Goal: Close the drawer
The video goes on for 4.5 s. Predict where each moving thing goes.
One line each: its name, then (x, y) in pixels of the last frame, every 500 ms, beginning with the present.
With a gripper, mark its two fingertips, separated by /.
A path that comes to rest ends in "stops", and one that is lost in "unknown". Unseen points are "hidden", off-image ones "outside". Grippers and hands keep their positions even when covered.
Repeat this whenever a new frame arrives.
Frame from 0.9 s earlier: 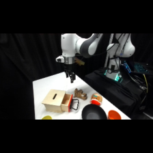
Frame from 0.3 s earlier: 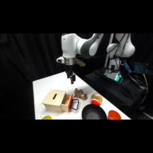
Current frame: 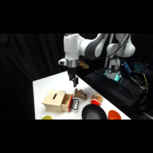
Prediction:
red-fronted drawer with black handle: (67, 103) (67, 103) (67, 103) (67, 103) (67, 103) (63, 102) (60, 102) (56, 101) stops
wooden box with slotted top: (54, 101) (54, 101) (54, 101) (54, 101) (54, 101) (52, 101) (50, 101) stops
black robot gripper: (71, 81)/(75, 87) (74, 86)/(78, 92) (77, 93)/(78, 97) (77, 99)/(78, 100) (75, 103)/(76, 104) (70, 103)/(71, 104) (66, 102)/(66, 104) (61, 101)/(62, 103) (60, 94)/(60, 96) (61, 87)/(61, 88)

